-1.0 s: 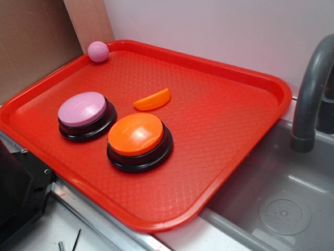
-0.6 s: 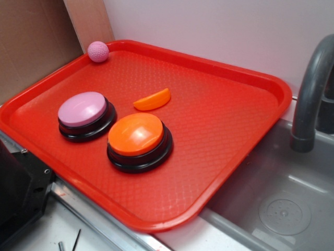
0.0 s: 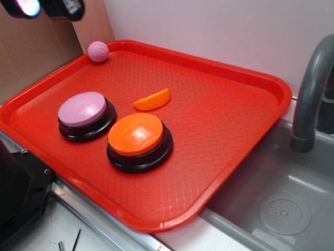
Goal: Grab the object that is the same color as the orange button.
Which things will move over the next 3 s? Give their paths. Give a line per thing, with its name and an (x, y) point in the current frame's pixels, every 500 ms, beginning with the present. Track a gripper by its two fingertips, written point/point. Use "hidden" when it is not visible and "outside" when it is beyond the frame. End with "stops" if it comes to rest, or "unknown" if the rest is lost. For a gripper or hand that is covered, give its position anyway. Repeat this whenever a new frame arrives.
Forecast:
robot's right gripper: (38, 13)/(73, 12) (104, 43)/(144, 39) (133, 76)/(174, 77) (144, 94)/(182, 96) (150, 97)/(183, 98) (157, 98)/(177, 98) (156, 89)/(176, 91)

